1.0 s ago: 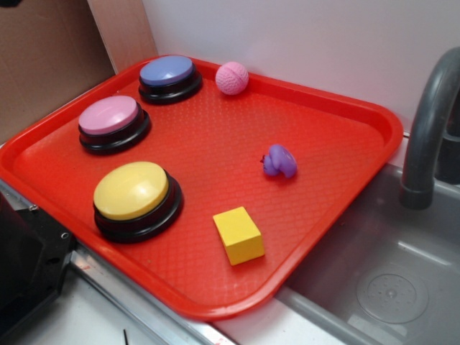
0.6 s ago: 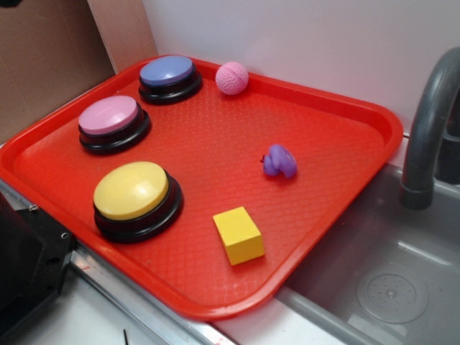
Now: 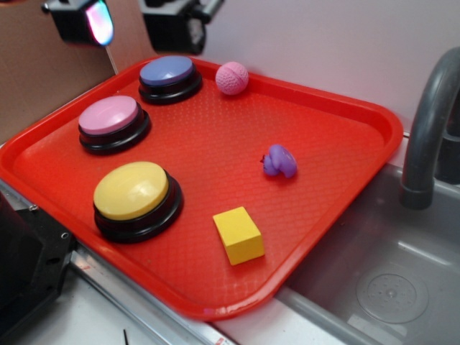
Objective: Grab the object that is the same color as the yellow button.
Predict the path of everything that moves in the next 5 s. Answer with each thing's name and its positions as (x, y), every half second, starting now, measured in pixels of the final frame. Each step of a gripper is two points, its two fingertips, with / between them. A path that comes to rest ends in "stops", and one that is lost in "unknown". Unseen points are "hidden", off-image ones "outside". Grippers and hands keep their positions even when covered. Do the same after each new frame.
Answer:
yellow block: (239, 236) (239, 236) (239, 236) (239, 236) (239, 236) (239, 237) (240, 236) (244, 235) (244, 189) (225, 124) (137, 32)
robot's right gripper: (111, 55)/(183, 59) (121, 71)/(200, 70) (142, 122)/(218, 114) (184, 190)/(257, 178) (205, 236)/(276, 225) (215, 250)/(286, 235) (214, 251)/(286, 236) (229, 269)/(298, 251) (236, 255)/(289, 247) (222, 133)/(278, 141) (128, 40)/(179, 46)

